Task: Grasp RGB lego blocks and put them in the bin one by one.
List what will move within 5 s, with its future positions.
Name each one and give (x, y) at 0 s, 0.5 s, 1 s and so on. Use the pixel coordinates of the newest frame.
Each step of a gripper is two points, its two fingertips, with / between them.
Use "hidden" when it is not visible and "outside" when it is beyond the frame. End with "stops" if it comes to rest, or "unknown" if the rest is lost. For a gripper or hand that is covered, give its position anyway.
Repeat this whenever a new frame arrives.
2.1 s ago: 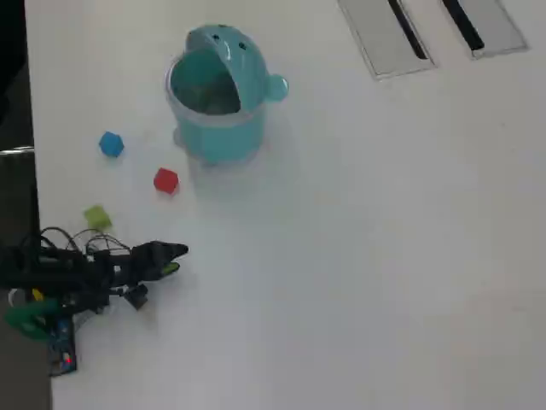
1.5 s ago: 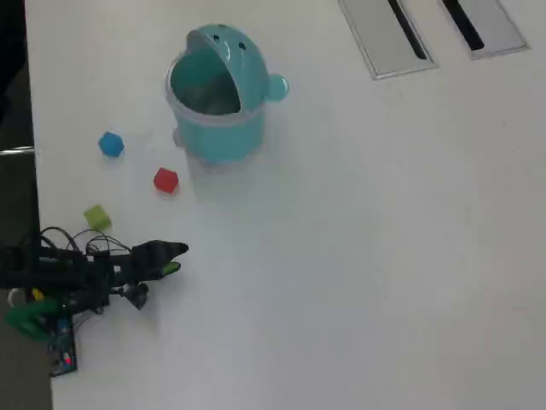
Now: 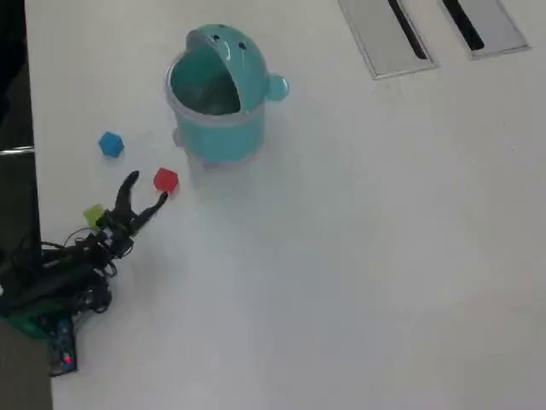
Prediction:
red block: (166, 180) (166, 180) (166, 180) (166, 180) (169, 180) (167, 169) (157, 138) (162, 93) (197, 77) (230, 108) (224, 113)
gripper: (146, 174)/(160, 187) (129, 171)/(145, 178) (135, 167)/(151, 174) (150, 173)/(165, 179) (160, 180)/(173, 187) (166, 169)/(174, 174) (145, 151)/(153, 157) (157, 93)/(166, 99) (195, 65)/(204, 72) (195, 57)/(210, 68) (159, 63)/(175, 73)

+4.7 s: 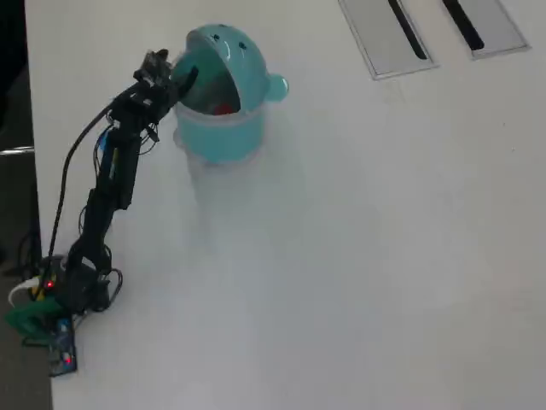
gripper: (172, 51)/(188, 61) (157, 65)/(174, 76) (150, 66)/(168, 78) (136, 61)/(155, 73) (134, 74)/(152, 85) (120, 96)/(138, 105) (115, 116)/(133, 123) (88, 114)/(107, 119) (72, 111)/(91, 113) (88, 121)/(105, 121) (96, 132)/(112, 132)

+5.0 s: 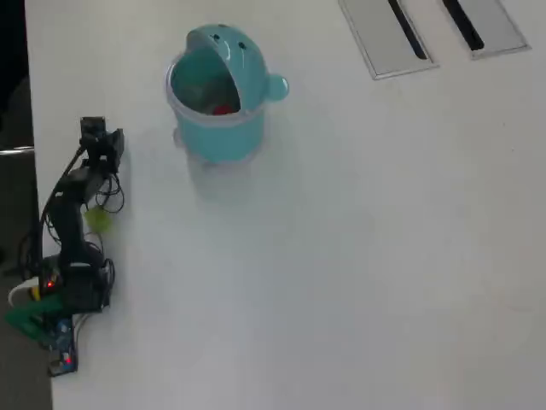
blue block: (111, 144) (111, 144) (110, 135) (110, 126) (113, 112) (129, 90) (163, 77) (191, 81) hidden hidden hidden
gripper: (96, 132)/(112, 132) (101, 138)/(117, 138) (103, 139)/(117, 139) (99, 117)/(114, 118) (103, 107)/(119, 109) (119, 84)/(135, 87) (163, 62)/(178, 69) (187, 52)/(201, 60) (184, 52)/(200, 60) (162, 78)/(179, 87) (154, 128)/(169, 134)

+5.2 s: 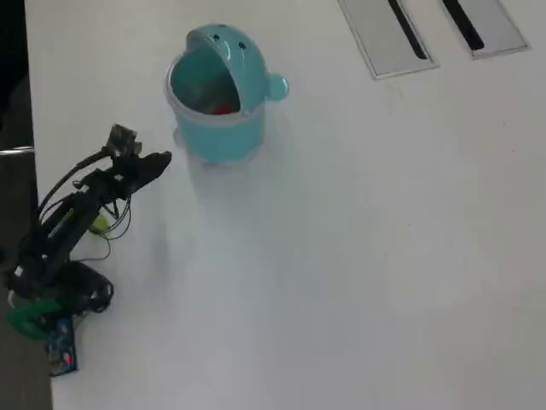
green block: (97, 222) hidden hidden (97, 222) (97, 220) (98, 218) (100, 215) (101, 212) (100, 203) (108, 214) (111, 201)
gripper: (148, 147)/(163, 152) (124, 189)/(140, 192) (105, 206)/(122, 207) (87, 219)/(105, 216) (91, 226)/(108, 224) (93, 222)/(108, 220) (99, 224)/(109, 224) (89, 216)/(107, 215) (90, 202)/(107, 201) (98, 217)/(115, 216) (105, 217)/(116, 217)

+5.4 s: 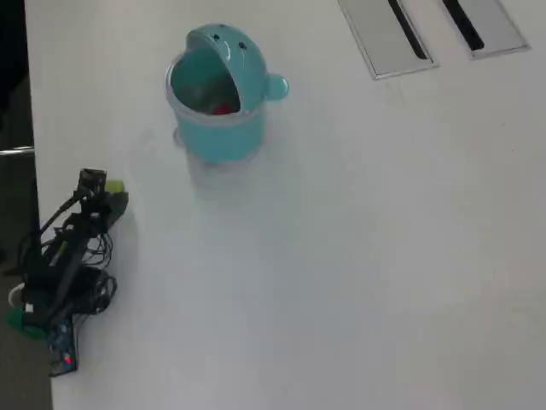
green block: (113, 190) (121, 145) (168, 105) (200, 90) (206, 104) (205, 114) stops
gripper: (108, 194)/(118, 195) (117, 140)/(127, 144) (165, 90)/(175, 96) (199, 84)/(208, 90) (201, 80)/(214, 88) (180, 81)/(194, 91) (169, 93)/(183, 106) (171, 117)/(184, 131) (183, 156)/(193, 171) (191, 194)/(200, 207) (180, 213)/(188, 225)

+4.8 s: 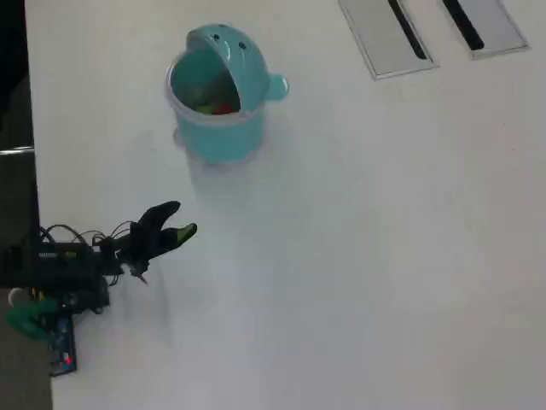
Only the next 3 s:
gripper: (184, 206)/(193, 218) (177, 220)/(184, 231) (173, 221)/(181, 231) (185, 231)/(187, 243) (187, 244)/(184, 255) (184, 254)/(176, 265) (183, 255)/(175, 266)

